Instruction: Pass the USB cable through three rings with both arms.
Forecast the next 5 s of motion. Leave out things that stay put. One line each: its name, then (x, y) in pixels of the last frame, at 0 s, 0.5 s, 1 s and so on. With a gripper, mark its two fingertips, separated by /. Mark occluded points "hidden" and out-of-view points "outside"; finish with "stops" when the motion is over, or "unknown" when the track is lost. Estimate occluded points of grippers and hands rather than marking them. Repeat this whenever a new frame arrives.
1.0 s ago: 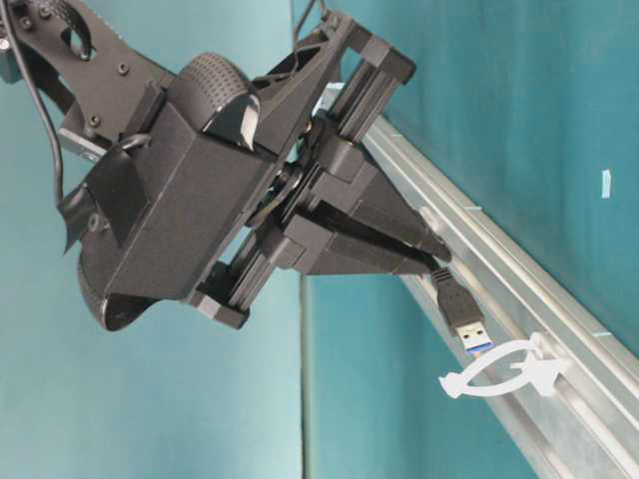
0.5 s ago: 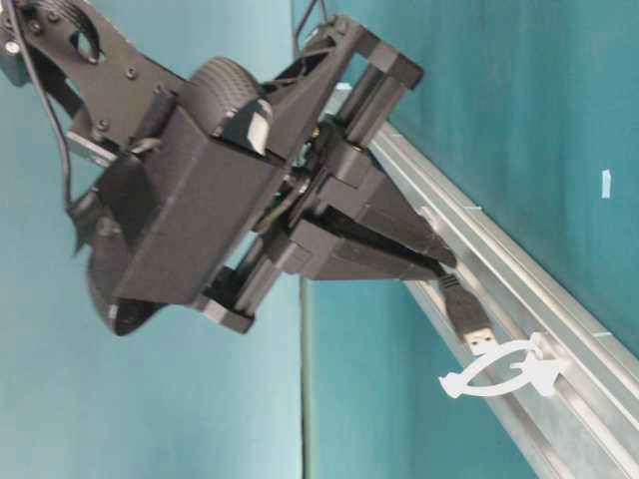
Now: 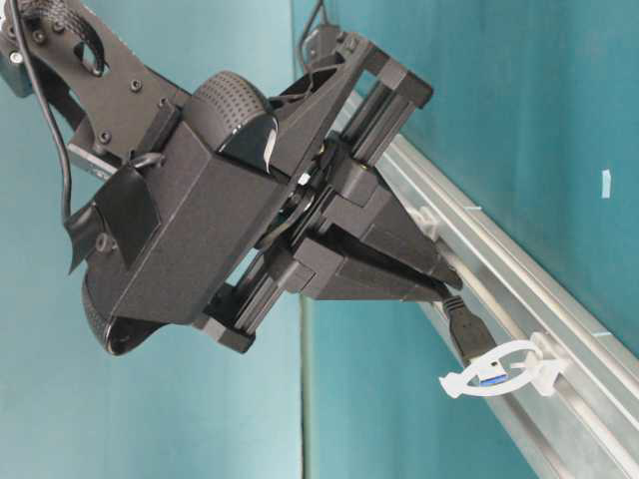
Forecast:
black USB cable: (445, 290) (466, 317) (479, 333) (479, 338) (477, 339) (477, 339) (477, 339) (475, 337) (473, 335) (471, 333) (450, 334)
left gripper: (462, 286)/(445, 298) (489, 315)/(471, 328) (507, 332)/(488, 347) (508, 340)/(489, 355) (506, 342)/(486, 357) (503, 342)/(483, 357) (500, 343)/(481, 357) (508, 333)/(468, 365) (515, 322)/(454, 372) (522, 312)/(441, 379) (474, 309)/(398, 366)
right gripper: outside outside outside (539, 455)/(509, 473) (529, 404)/(498, 414) (529, 377)/(500, 369) (570, 384)/(494, 370) (575, 388)/(498, 378) (580, 391)/(502, 386) (585, 395)/(506, 394) (569, 429)/(501, 432)

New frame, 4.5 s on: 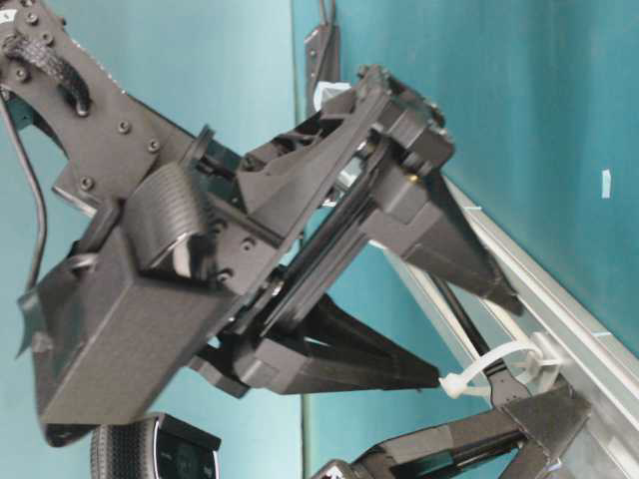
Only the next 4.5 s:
black USB cable: (471, 333) (450, 334) (428, 334) (420, 317) (414, 296) (413, 279) (417, 270) (423, 259) stops
left gripper: (522, 311)/(440, 379) (474, 309)/(398, 366) (425, 307)/(355, 353) (410, 265)/(343, 313) (402, 215)/(338, 268) (387, 183)/(325, 236) (361, 174)/(303, 222) (349, 163)/(291, 209) (239, 156)/(193, 186) (127, 137)/(95, 161)
right gripper: (585, 395)/(506, 394) (569, 429)/(501, 432) (552, 463)/(495, 470) outside outside outside outside outside outside outside

